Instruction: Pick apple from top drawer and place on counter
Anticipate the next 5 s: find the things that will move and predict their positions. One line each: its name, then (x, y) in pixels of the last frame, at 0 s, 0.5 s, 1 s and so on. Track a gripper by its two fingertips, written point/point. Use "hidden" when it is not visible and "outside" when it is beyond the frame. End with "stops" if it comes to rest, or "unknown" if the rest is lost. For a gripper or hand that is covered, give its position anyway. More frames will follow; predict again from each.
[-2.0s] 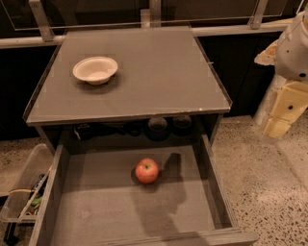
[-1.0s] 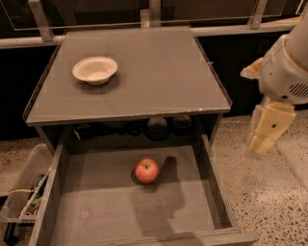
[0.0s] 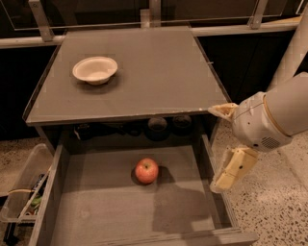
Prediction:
robot gripper: (208, 110)/(215, 190) (201, 116)/(206, 194) (180, 134)/(182, 205) (175, 142)/(172, 209) (169, 150)/(162, 212) (165, 144)/(158, 206) (154, 136)/(148, 196) (149, 139)/(144, 197) (147, 142)/(143, 197) (146, 146)/(142, 194) (143, 153)/(140, 187)

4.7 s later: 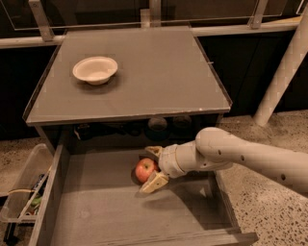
red apple: (147, 171) (147, 171) (146, 170) (146, 167) (149, 154) (156, 135) (167, 110) (164, 103) (156, 84) (153, 74) (155, 73)
robot gripper: (145, 148)/(141, 191) (142, 155)/(139, 185) (141, 155)/(138, 182) (140, 153)/(138, 179) (142, 140)/(141, 169) (147, 120)/(148, 151) (158, 94)/(159, 127) (155, 87)/(156, 120) (149, 69)/(148, 98) (148, 60)/(144, 86) (152, 59)/(146, 82)

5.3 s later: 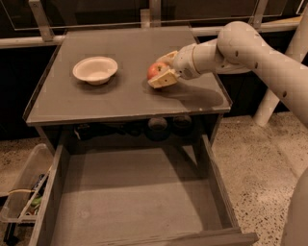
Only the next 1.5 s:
robot gripper: (156, 61)/(148, 82) (157, 61)/(149, 82) (157, 61)/(149, 82) (166, 52)/(151, 92)

